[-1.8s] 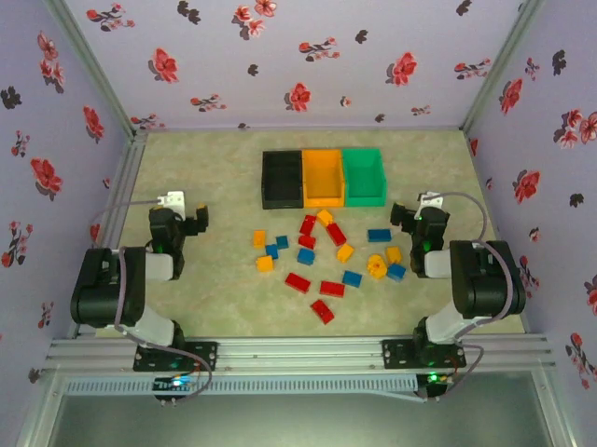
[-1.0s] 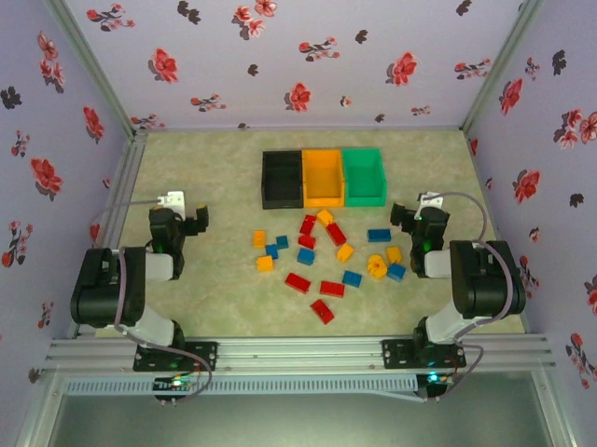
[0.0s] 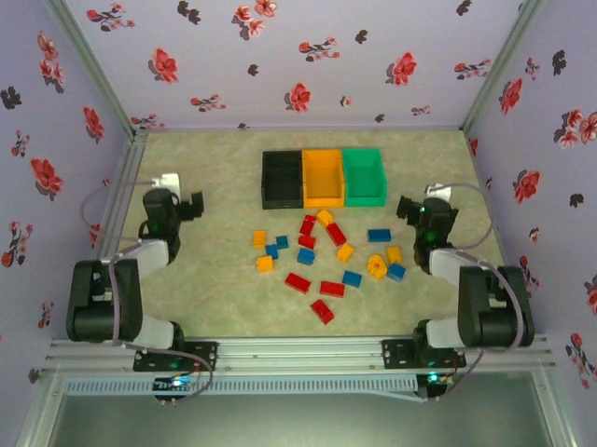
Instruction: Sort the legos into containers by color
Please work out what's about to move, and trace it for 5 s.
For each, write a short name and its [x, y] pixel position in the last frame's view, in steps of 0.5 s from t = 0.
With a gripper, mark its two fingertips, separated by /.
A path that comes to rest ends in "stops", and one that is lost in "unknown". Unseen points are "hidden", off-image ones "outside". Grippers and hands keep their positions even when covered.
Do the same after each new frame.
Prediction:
long red lego brick: [336, 234] [336, 234] [336, 234] [336, 234] [336, 234] [337, 234] [348, 206] [373, 166] [370, 176] [371, 179] hidden
robot's left gripper: [160, 195]/[194, 193] [172, 147]/[209, 145] [191, 162]/[227, 158] [206, 183]/[241, 177] [210, 180]/[245, 176] [213, 174]/[249, 170] [216, 176]/[252, 173] [228, 178]/[263, 175] [232, 179]/[267, 176] [235, 187]/[270, 185] [241, 227]/[273, 226]
robot's right gripper: [410, 198]/[442, 206] [408, 170]/[443, 177] [353, 220]/[376, 220] [332, 238]/[349, 235] [328, 233]/[341, 230] [331, 233]/[340, 231] [339, 207]/[348, 206] [374, 155]/[383, 155] [362, 159]/[378, 160] [362, 153]/[384, 155] [348, 189]/[365, 190]

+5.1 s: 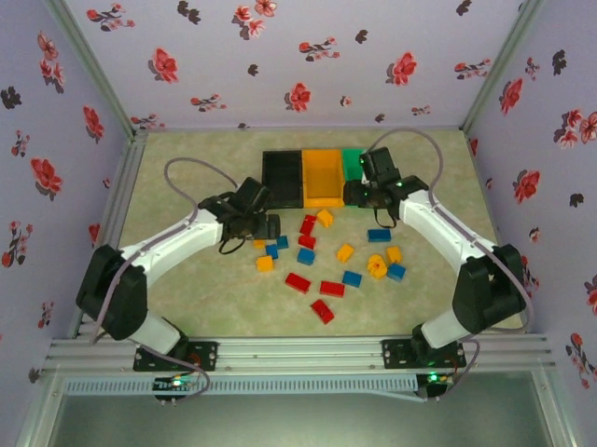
rectangular yellow lego brick: [259, 238] [259, 238] [258, 238] [257, 238] [265, 187] hidden hidden [282, 183] stops
robot's left gripper: [242, 229]/[272, 228] [249, 237]/[273, 237] [247, 239]/[266, 238] [253, 239]/[263, 239] [263, 194]/[273, 194] [271, 168]/[281, 168] [267, 164]/[284, 166] [247, 164]/[268, 167] [228, 210]/[250, 212] [223, 213]/[247, 214] [223, 213]/[247, 214]
robot's right gripper: [350, 194]/[366, 194] [352, 190]/[366, 191] [353, 190]/[366, 191] [354, 190]/[366, 191] [357, 190]/[369, 191] [356, 192]/[369, 193] [355, 196]/[367, 197] [326, 226]/[339, 223] [308, 253]/[325, 250] [296, 248]/[318, 249] [294, 248]/[313, 249]

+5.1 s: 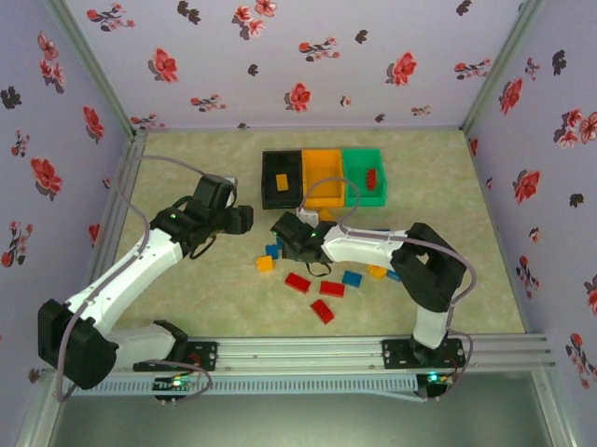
robot's left gripper: [223, 213]/[247, 214] [223, 213]/[247, 214] [225, 214]/[248, 215] [235, 217]/[258, 218] [239, 218]/[261, 219] [236, 218]/[263, 219] [238, 237]/[266, 235] [246, 264]/[274, 261] [251, 266]/[275, 264] [255, 266]/[274, 265] [257, 259]/[271, 259]
robot's right gripper: [292, 248]/[310, 249] [290, 251]/[305, 252] [298, 236]/[309, 235] [325, 175]/[336, 175] [318, 167]/[328, 167] [314, 169]/[331, 169] [319, 198]/[336, 197] [317, 216]/[333, 216] stops

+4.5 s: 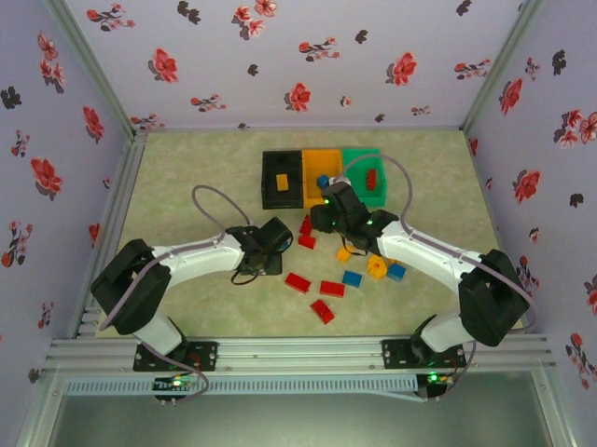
robot's left gripper: [255, 266]/[274, 265] [257, 260]/[271, 260] [257, 227]/[271, 227] [267, 176]/[280, 177] [272, 161]/[288, 162] [260, 159]/[284, 159] [232, 185]/[258, 185] [219, 193]/[246, 193] [214, 198]/[242, 198] stops
robot's right gripper: [316, 213]/[332, 213] [317, 213]/[332, 213] [325, 207]/[340, 207] [332, 216]/[348, 215] [335, 217]/[351, 217] [336, 220]/[353, 220] [329, 223]/[345, 222] [285, 238]/[302, 235] [275, 242]/[293, 238] stops

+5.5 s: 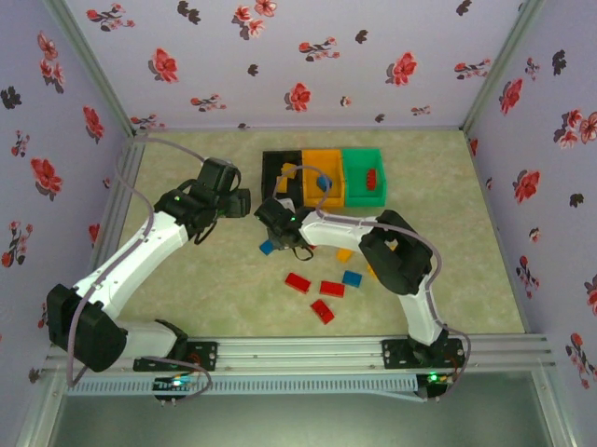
robot's left gripper: [214, 198]/[241, 198] [214, 198]/[241, 198] [211, 202]/[238, 201] [217, 215]/[244, 214] [224, 220]/[251, 220] [238, 225]/[264, 226] [247, 240]/[274, 244] [254, 248]/[277, 259] [261, 240]/[276, 251] [265, 242]/[271, 247] [275, 194]/[283, 198]
robot's right gripper: [280, 238]/[292, 235] [283, 239]/[292, 237] [297, 199]/[307, 198] [317, 167]/[326, 167] [311, 163]/[325, 163] [318, 183]/[331, 182] [321, 206]/[333, 205] [332, 205]/[345, 205] [340, 217]/[354, 217] [343, 217]/[357, 217] [348, 218]/[362, 219]

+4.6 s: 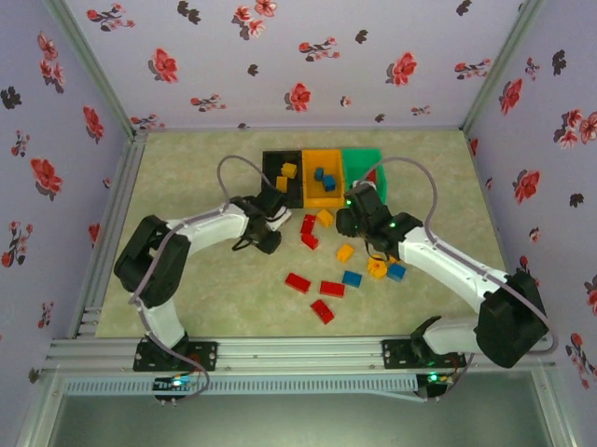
robot's left gripper: [265, 239]/[272, 244] [279, 184]/[288, 187] [312, 161]/[319, 163] [314, 152]/[333, 157] [280, 169]/[301, 174] [240, 202]/[264, 206] [235, 209]/[259, 212] [235, 209]/[259, 212] [235, 209]/[259, 213] [235, 207]/[259, 211] [234, 204]/[259, 208]
robot's right gripper: [344, 218]/[358, 218] [350, 219]/[364, 219] [354, 224]/[368, 224] [353, 224]/[367, 225] [330, 229]/[344, 228] [308, 246]/[322, 241] [301, 240]/[313, 235] [303, 239]/[314, 235] [305, 240]/[313, 237] [307, 222]/[314, 219] [338, 198]/[345, 197]

